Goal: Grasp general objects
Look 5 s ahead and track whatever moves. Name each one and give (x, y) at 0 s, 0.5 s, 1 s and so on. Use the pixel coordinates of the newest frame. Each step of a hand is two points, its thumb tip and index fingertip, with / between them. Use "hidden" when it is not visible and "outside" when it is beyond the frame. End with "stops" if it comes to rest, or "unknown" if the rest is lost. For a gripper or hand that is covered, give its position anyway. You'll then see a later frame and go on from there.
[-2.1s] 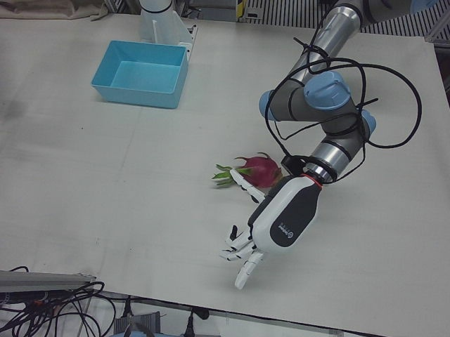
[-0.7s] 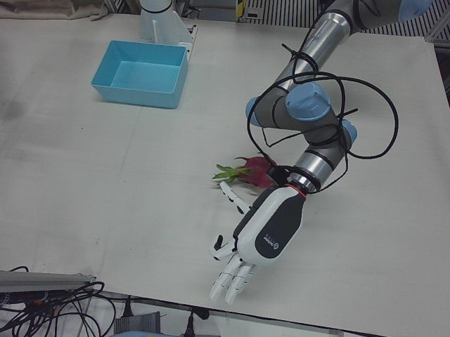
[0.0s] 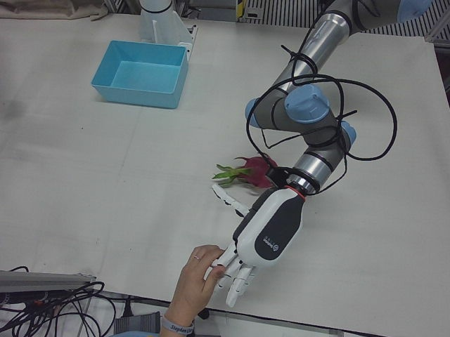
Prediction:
right hand (five-fingered robot hand): (214, 186)/(207, 277) (218, 186)/(203, 281) (222, 185)/(199, 285) (224, 158)/(188, 245) (242, 142)/(207, 220) (266, 130)/(237, 201) (286, 120)/(264, 184) (271, 126)/(246, 186) (256, 132)/(230, 190) (238, 133)/(221, 201) (242, 136)/(227, 202)
hand (human hand) on the left: (221, 269)/(223, 251) (218, 279)/(213, 259) (215, 290)/(203, 266) outside outside outside outside outside outside outside outside

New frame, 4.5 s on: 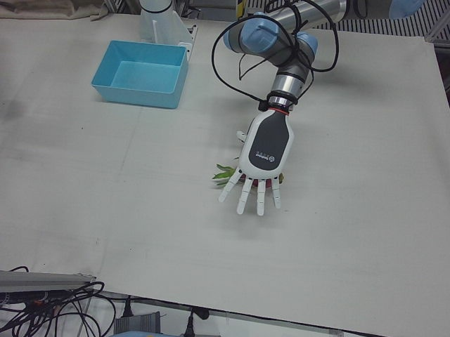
pink dragon fruit with green leaves: (255, 172) (255, 172) (255, 172) (255, 172) (255, 172) (255, 172) (252, 173) (253, 173) (264, 168) (273, 163) (274, 163)
right hand (five-fingered robot hand): (238, 133)/(221, 201) (242, 136)/(227, 202) (246, 139)/(234, 203) (249, 142)/(240, 204) (251, 146)/(241, 204) (252, 151)/(241, 204) (249, 154)/(241, 204) (247, 156)/(244, 201) (255, 155)/(253, 191) (260, 152)/(261, 183) (257, 143)/(262, 180)

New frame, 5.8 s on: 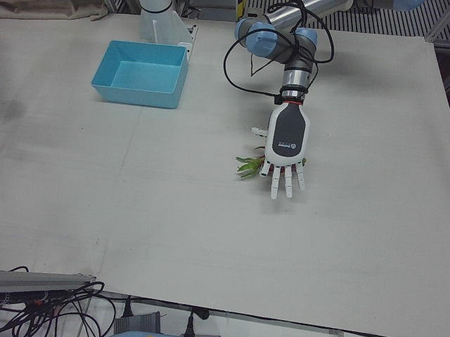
pink dragon fruit with green leaves: (277, 161) (277, 161) (277, 161) (278, 161) (278, 161) (278, 161) (278, 160) (266, 151) (252, 142) (197, 129) (148, 105)
right hand (five-fingered robot hand): (253, 130)/(263, 175) (252, 132)/(264, 176) (252, 135)/(266, 176) (251, 137)/(267, 177) (270, 147)/(268, 178) (274, 148)/(268, 177) (275, 148)/(267, 176) (263, 139)/(254, 165) (249, 131)/(239, 153) (194, 117)/(183, 137) (147, 93)/(129, 108)

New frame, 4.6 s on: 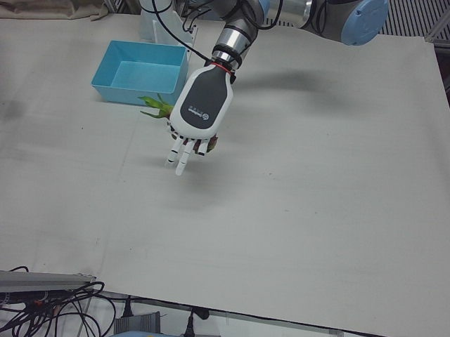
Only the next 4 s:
pink dragon fruit with green leaves: (188, 126) (140, 101) (133, 78) (127, 56) (127, 46) (131, 47) (137, 54) (142, 64) (148, 74)
right hand (five-fingered robot hand): (184, 114)/(173, 135) (139, 89)/(119, 102) (135, 68)/(112, 83) (133, 48)/(105, 64) (133, 37)/(104, 55) (137, 36)/(108, 54) (138, 34)/(107, 56) (138, 32)/(105, 58) (138, 30)/(102, 60)

